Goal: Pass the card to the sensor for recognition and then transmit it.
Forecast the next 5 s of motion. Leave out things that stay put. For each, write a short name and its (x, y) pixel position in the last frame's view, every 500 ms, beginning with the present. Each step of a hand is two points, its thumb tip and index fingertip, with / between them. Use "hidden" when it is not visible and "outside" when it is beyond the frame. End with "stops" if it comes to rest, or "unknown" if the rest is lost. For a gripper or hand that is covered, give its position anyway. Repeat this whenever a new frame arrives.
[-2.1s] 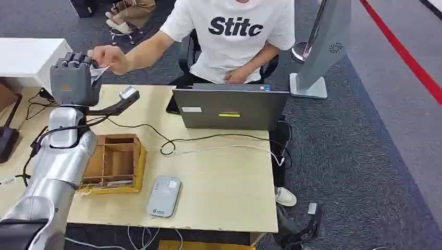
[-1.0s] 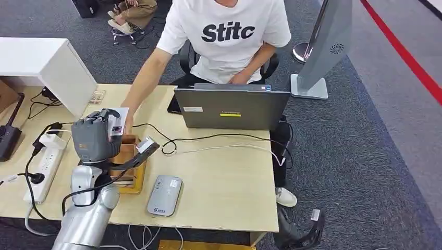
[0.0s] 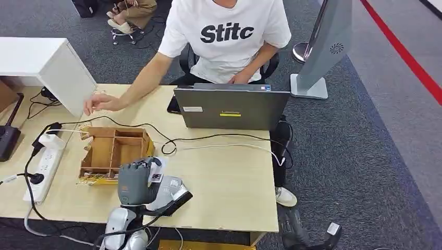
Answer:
white ID card: (156, 170) (165, 183) (168, 187) (147, 161) (119, 125) (103, 100) (152, 102) (160, 108) stops
yellow patterned card: hidden hidden (119, 122) (129, 113) (140, 104) (140, 103) (140, 103) (158, 91) (133, 94) (109, 97) (96, 94)
left robot hand: (156, 176)/(157, 162) (165, 189)/(165, 175) (168, 193)/(167, 180) (147, 167)/(147, 154) (121, 131)/(119, 117) (104, 106)/(101, 92) (111, 107)/(88, 68) (116, 119)/(97, 81) (114, 149)/(100, 111) (111, 178)/(102, 142) (109, 188)/(99, 151)
right robot hand: (275, 235)/(289, 212) (275, 236)/(290, 214) (276, 237)/(291, 215) (274, 235)/(289, 212) (272, 231)/(285, 207) (270, 227)/(278, 203) (270, 227)/(278, 203) (271, 229)/(279, 204) (274, 234)/(285, 211) (276, 240)/(291, 218) (277, 240)/(293, 218)
human hand on the left: (96, 108)/(88, 115) (110, 126)/(88, 131) (123, 116)/(102, 122) (136, 103)/(120, 108) (132, 95)/(121, 97) (104, 89)/(95, 85) (153, 95)/(148, 105) (171, 84)/(156, 95) (144, 89)/(130, 95) (116, 94)/(104, 96) (103, 95)/(89, 95)

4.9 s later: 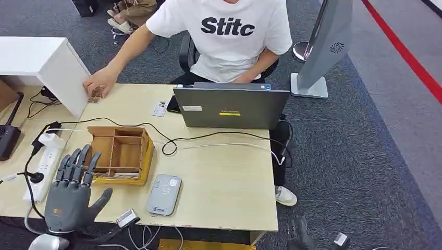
yellow patterned card: (95, 176) (95, 176) (95, 176) hidden hidden hidden hidden (109, 145) (96, 91) (91, 70) (106, 78)
left robot hand: (110, 189)/(99, 153) (106, 184)/(98, 145) (108, 182)/(102, 144) (122, 188)/(123, 148) (121, 192)/(124, 154) (117, 189)/(119, 169) (115, 182)/(117, 174) (107, 148)/(107, 140) (92, 99)/(90, 88) (87, 88)/(83, 72) (73, 118)/(34, 125)
right robot hand: (278, 241)/(294, 220) (275, 234)/(290, 212) (275, 233)/(290, 211) (274, 232)/(288, 209) (274, 232)/(287, 209) (274, 232)/(287, 209) (274, 232)/(287, 209) (272, 230)/(284, 207) (270, 227)/(280, 203) (270, 226)/(278, 202) (271, 229)/(282, 206)
human hand on the left: (104, 96)/(90, 95) (100, 93)/(88, 96) (96, 102)/(86, 102) (106, 93)/(89, 103) (105, 93)/(94, 103) (128, 96)/(120, 103) (139, 110)/(131, 118) (123, 117)/(114, 136) (101, 90)/(95, 114) (98, 71)/(91, 75) (111, 74)/(104, 79)

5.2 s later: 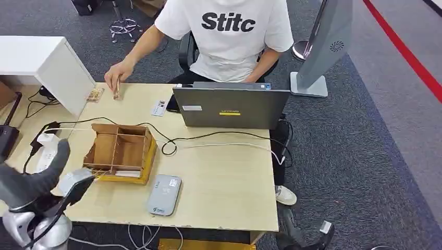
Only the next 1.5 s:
right robot hand: (272, 232)/(285, 209) (278, 245)/(291, 224) (278, 247)/(294, 226) (277, 243)/(291, 219)
human hand on the left: (121, 82)/(115, 93) (182, 86)/(168, 92) stops

